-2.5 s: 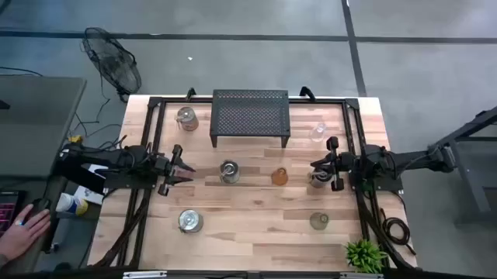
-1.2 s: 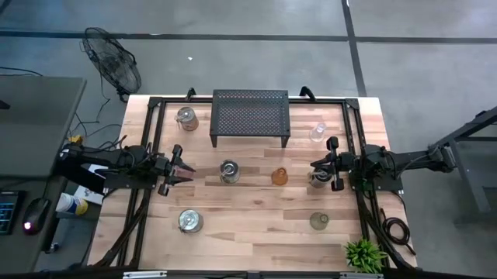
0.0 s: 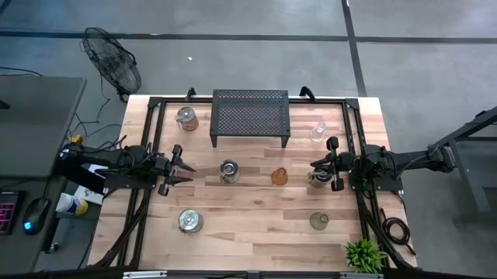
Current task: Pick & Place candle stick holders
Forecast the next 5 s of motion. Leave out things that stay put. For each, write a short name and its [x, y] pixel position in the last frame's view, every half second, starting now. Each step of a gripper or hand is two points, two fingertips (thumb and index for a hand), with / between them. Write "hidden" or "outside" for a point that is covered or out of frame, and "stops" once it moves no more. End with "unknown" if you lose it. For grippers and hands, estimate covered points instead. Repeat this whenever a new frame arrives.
robot's right gripper: [310, 165]/[310, 165] [310, 165]/[310, 165] [310, 165]/[310, 165] [310, 165]/[310, 165] [311, 165]/[311, 165] [310, 153]/[310, 153] [313, 148]/[313, 148] [312, 142]/[312, 142] [313, 134]/[313, 134] [311, 132]/[314, 129] [306, 130]/[309, 127]

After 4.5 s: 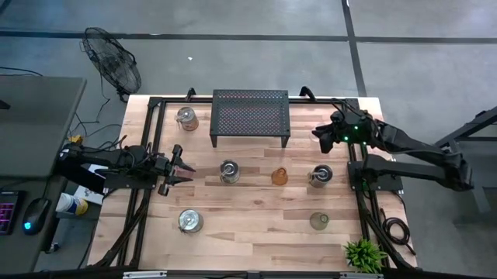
robot's right gripper: [311, 132]/[314, 129] [306, 130]/[309, 127] [320, 122]/[325, 119] [325, 125]/[330, 122] [324, 127]/[330, 124] [321, 125]/[330, 122] [321, 126]/[329, 123] [322, 127]/[331, 125] stops

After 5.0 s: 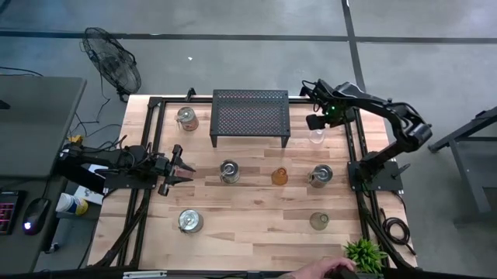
clear glass candle holder: [318, 134] [318, 135] [318, 135] [318, 135] [319, 129] [320, 123] [321, 118] [306, 103] [290, 89] [281, 87] [278, 90]
human hand: [332, 277]/[354, 270] [332, 277]/[353, 270] [332, 277]/[353, 270] [332, 277]/[353, 270] [342, 277]/[363, 273] [352, 277]/[374, 275] [363, 277]/[384, 277] [360, 277]/[382, 276] [332, 272]/[351, 253] [308, 253]/[325, 235] [299, 254]/[316, 235]
robot's right gripper: [321, 129]/[329, 128] [321, 130]/[327, 129] [323, 130]/[324, 130] [322, 130]/[324, 130] [322, 129]/[323, 129] [320, 126]/[321, 126] [319, 117]/[320, 117] [311, 100]/[311, 100] [293, 86]/[294, 86] [285, 83]/[286, 83] [283, 86]/[283, 86]

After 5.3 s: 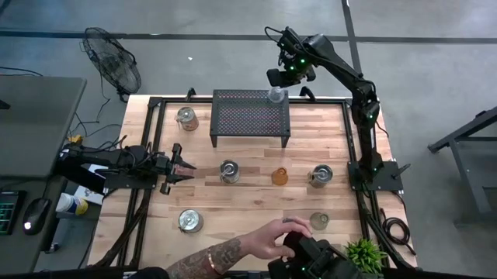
human hand: [294, 255]/[311, 236] [293, 255]/[310, 236] [293, 255]/[309, 235] [294, 254]/[310, 235] [293, 253]/[309, 234] [293, 252]/[309, 232] [294, 252]/[310, 233] [295, 253]/[312, 234] [301, 260]/[317, 240] [308, 272]/[325, 251] outside
robot's right gripper: [281, 87]/[282, 87] [281, 88]/[282, 88] [282, 89]/[282, 89] [282, 90]/[283, 90] [281, 90]/[282, 90] [280, 90]/[283, 89] [279, 88]/[283, 87] [279, 87]/[284, 86] [280, 85]/[285, 84] [283, 85]/[288, 84] [289, 90]/[294, 88]

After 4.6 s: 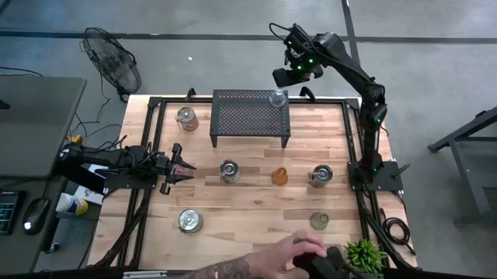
robot's right gripper: [285, 86]/[290, 85] [291, 90]/[296, 88] [310, 112]/[314, 108] [326, 140]/[330, 136] [326, 164]/[330, 161] [336, 168]/[340, 163] [331, 171]/[336, 166] [330, 173]/[335, 170] [326, 174]/[329, 171] [326, 171]/[326, 171] [324, 166]/[324, 166]

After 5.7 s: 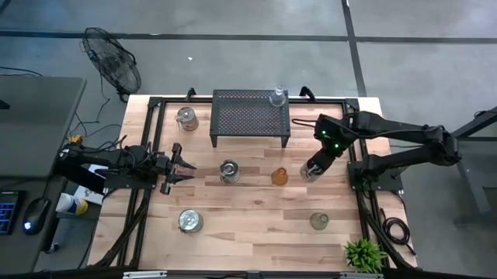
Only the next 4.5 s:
smoky gray glass candle holder: [312, 170] [305, 165] [290, 143] [269, 122] [266, 121] [264, 120] stops
robot's left gripper: [197, 170]/[195, 177] [197, 165]/[195, 173] [197, 165]/[195, 173] [197, 165]/[195, 173] [197, 165]/[195, 173] [197, 165]/[196, 172] [197, 158]/[197, 166] [191, 140]/[192, 147] [184, 126]/[187, 132] [206, 114]/[210, 121]
robot's right gripper: [320, 160]/[320, 160] [314, 154]/[314, 154] [299, 130]/[299, 130] [277, 110]/[277, 110] [271, 108]/[271, 108] [270, 107]/[270, 107] [268, 107]/[269, 106] [269, 105]/[271, 103] [276, 95]/[282, 91] [298, 86]/[304, 81]

